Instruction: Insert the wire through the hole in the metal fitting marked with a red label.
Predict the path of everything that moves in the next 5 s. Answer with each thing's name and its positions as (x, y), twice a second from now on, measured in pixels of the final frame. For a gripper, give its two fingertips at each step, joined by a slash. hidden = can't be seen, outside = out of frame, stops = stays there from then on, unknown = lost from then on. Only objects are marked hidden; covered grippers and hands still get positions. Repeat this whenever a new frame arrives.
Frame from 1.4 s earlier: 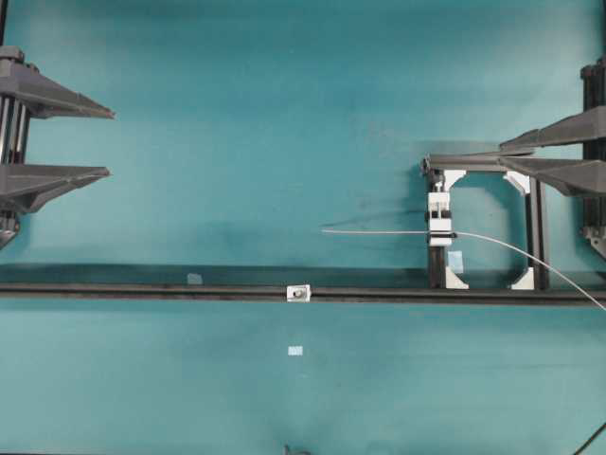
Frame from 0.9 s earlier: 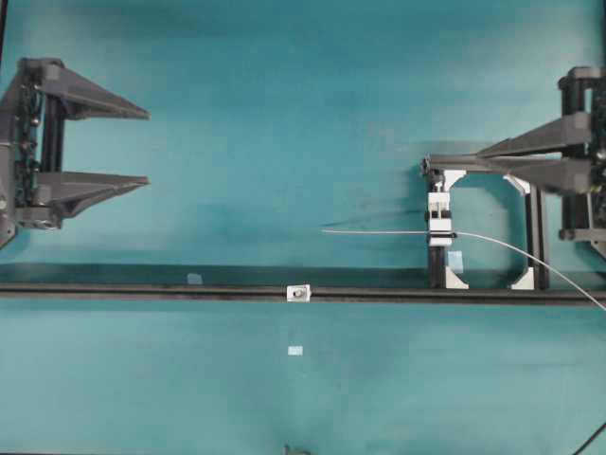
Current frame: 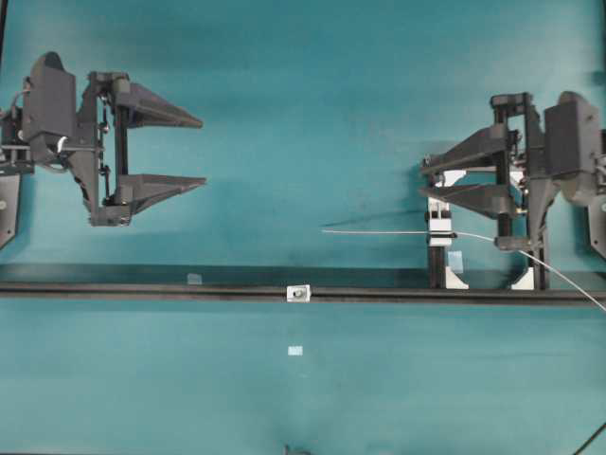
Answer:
robot's left gripper: (201, 122)/(205, 188) (207, 126)/(212, 197) (210, 126)/(216, 196) (215, 131)/(221, 199) stops
robot's right gripper: (429, 196)/(429, 163) (396, 206)/(399, 174) (390, 237)/(394, 181) (382, 238)/(388, 189) (375, 237)/(381, 196) (370, 239)/(376, 199) (373, 227)/(376, 213) (377, 220)/(377, 220) (372, 219)/(372, 218) (378, 208)/(378, 207) (394, 201)/(394, 200)

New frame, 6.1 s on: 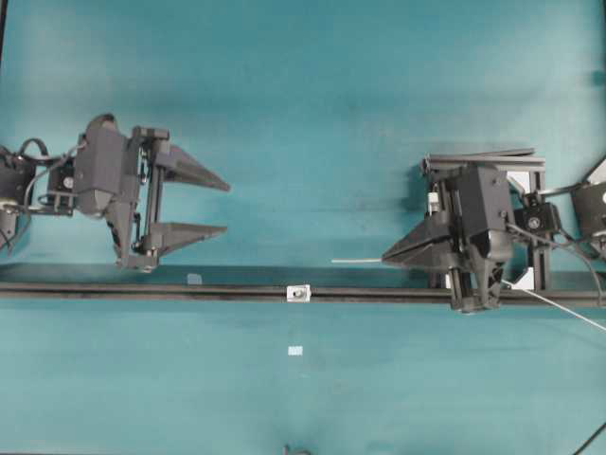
thin white wire: (471, 272) (469, 290) (468, 303) (468, 303) (468, 305) (467, 307) (466, 307) (465, 307) stops
robot's left gripper: (228, 176)/(225, 245) (222, 214)/(214, 271) (212, 217)/(202, 274) (230, 229)/(221, 283) (228, 229)/(219, 282) (231, 230)/(222, 283) stops
robot's right gripper: (393, 256)/(393, 255) (385, 279)/(385, 278) (384, 285)/(384, 285) (385, 286)/(385, 286) (383, 284)/(383, 283) (382, 289)/(382, 288) (380, 288)/(380, 287) (379, 289)/(379, 288) (375, 288)/(375, 287) (375, 289)/(375, 288) (372, 292)/(372, 291)

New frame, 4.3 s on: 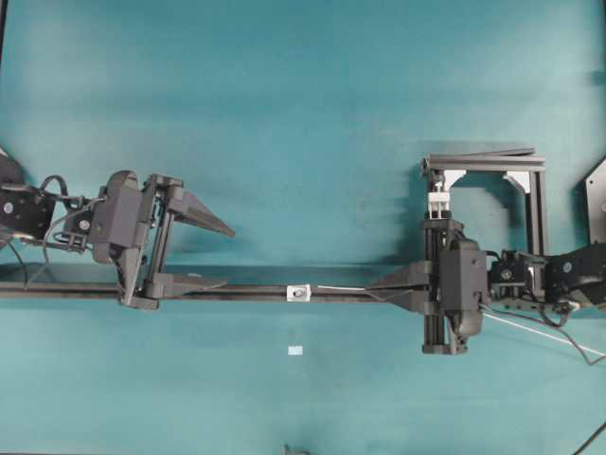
thin white wire: (464, 308) (462, 310) (461, 311) (459, 311) (454, 314) (449, 315) (444, 315) (441, 316) (441, 316) (441, 316) (440, 328)
robot's left gripper: (231, 231)/(223, 284) (233, 231)/(224, 284) (233, 231)/(224, 284) (233, 231)/(224, 284) (234, 232)/(225, 285) (250, 238)/(241, 291) (262, 243)/(256, 295) (279, 251)/(277, 301) (280, 271)/(280, 278) (280, 277)/(280, 277) (280, 277)/(280, 277)
robot's right gripper: (375, 288)/(375, 287) (374, 291)/(374, 290) (369, 293)/(369, 292) (366, 293)/(366, 293) (358, 297)/(358, 296) (346, 292)/(346, 291) (332, 292)/(332, 292) (331, 291)/(331, 290) (331, 291)/(331, 290) (331, 291)/(331, 290) (331, 298)/(331, 284)

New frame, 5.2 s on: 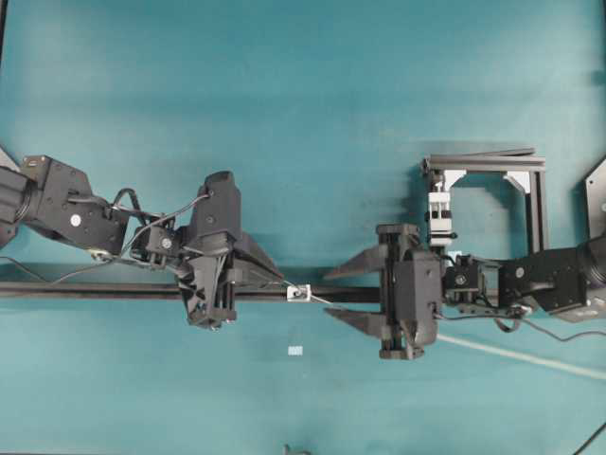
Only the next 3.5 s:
thin white wire: (438, 336) (429, 325) (417, 319) (405, 313) (404, 318) stops
robot's left gripper: (279, 277)/(279, 277) (258, 286)/(258, 286) (218, 304)/(218, 304) (201, 295)/(201, 295) (205, 263)/(201, 309) (209, 247)/(205, 308) (211, 244)/(205, 306) (217, 242)/(204, 306)
robot's right gripper: (331, 317)/(333, 266) (341, 320)/(343, 258) (341, 320)/(343, 257) (341, 319)/(343, 257) (341, 320)/(343, 257) (341, 319)/(343, 257) (347, 318)/(348, 254) (348, 315)/(350, 252)

